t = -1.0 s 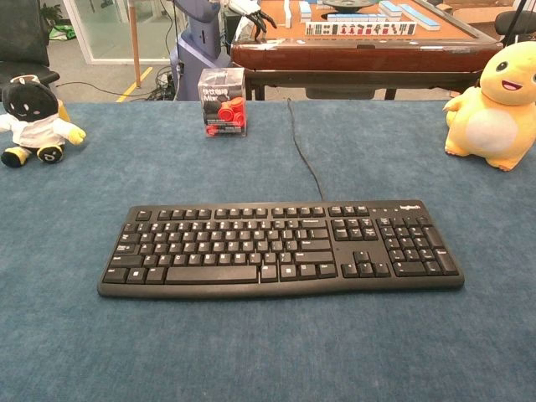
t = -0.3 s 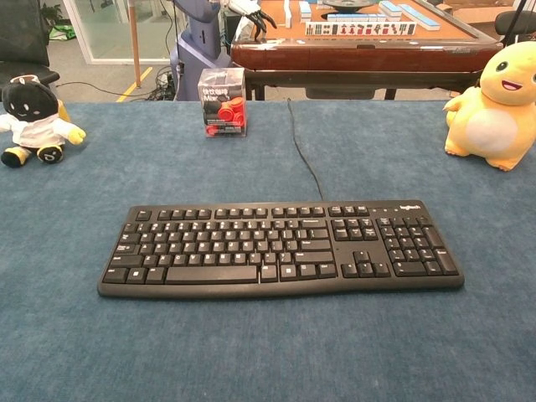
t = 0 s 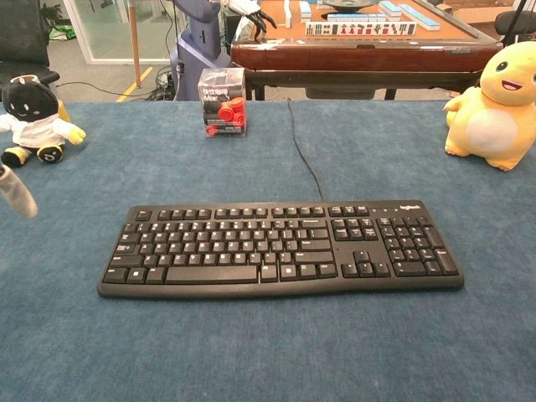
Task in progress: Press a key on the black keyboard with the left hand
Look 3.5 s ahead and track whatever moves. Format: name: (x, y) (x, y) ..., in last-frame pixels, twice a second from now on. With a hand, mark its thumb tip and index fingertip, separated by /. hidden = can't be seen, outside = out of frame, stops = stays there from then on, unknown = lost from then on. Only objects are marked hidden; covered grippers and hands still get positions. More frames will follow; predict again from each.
white and black robot hand: (0, 194)/(32, 214) (47, 218)/(103, 235) (64, 234)/(124, 248) (81, 254)/(144, 260) (102, 265)/(161, 270) (121, 265)/(175, 273) (132, 273)/(184, 279) (133, 278)/(184, 283)

